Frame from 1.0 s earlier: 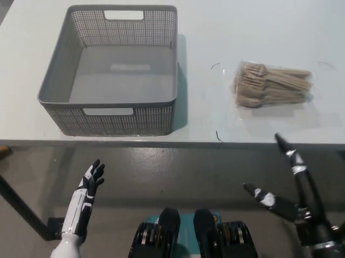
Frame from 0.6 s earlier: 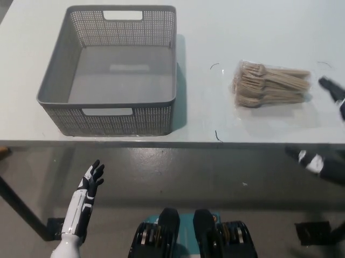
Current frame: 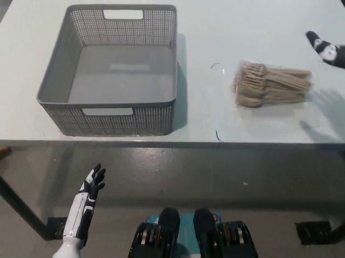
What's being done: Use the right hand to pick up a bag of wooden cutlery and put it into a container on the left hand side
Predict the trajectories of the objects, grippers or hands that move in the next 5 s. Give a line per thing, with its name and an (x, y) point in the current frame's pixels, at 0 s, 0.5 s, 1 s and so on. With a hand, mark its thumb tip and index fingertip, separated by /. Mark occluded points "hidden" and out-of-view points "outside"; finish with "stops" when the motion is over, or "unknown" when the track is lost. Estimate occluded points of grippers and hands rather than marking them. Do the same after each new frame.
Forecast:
bag of wooden cutlery: (273, 84) (273, 84) (273, 84) (273, 84) (273, 84) (273, 84) (273, 85) (271, 88) (269, 77) (263, 47) (281, 31)
left hand: (104, 184)/(100, 164) (105, 184)/(101, 165) (106, 185)/(102, 166) (106, 186)/(103, 166) (108, 186)/(104, 167) (109, 186)/(106, 166) (111, 185)/(107, 165) (114, 184)/(108, 162) (116, 187)/(109, 162) (118, 187)/(111, 161) (119, 189)/(111, 162)
right hand: (308, 33)/(337, 0) (290, 41)/(311, 2) (298, 60)/(303, 15) (287, 73)/(290, 33) (281, 78)/(282, 39) (277, 89)/(279, 51) (270, 110)/(277, 70) (275, 115)/(279, 74) (274, 99)/(277, 65) (258, 71)/(284, 50) (266, 42)/(299, 40)

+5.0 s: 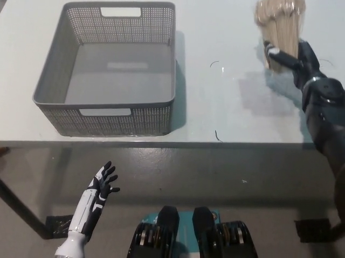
bag of wooden cutlery: (281, 31) (220, 4) (147, 7) (110, 15) (109, 44) (112, 81) stops
left hand: (119, 189)/(111, 162) (121, 191)/(113, 163) (124, 191)/(117, 164) (126, 189)/(121, 163) (129, 187)/(124, 160) (132, 186)/(127, 159) (134, 187)/(130, 159) (133, 188)/(129, 162) (122, 191)/(124, 167) (121, 193)/(115, 165) (120, 192)/(113, 164)
right hand: (266, 42)/(299, 40) (205, 1)/(237, 0) (135, 9)/(163, 0) (103, 29)/(128, 3) (108, 36)/(127, 5) (124, 25)/(142, 2) (155, 0)/(181, 0) (201, 27)/(229, 0) (254, 133)/(287, 84) (259, 193)/(285, 153) (252, 207)/(278, 167)

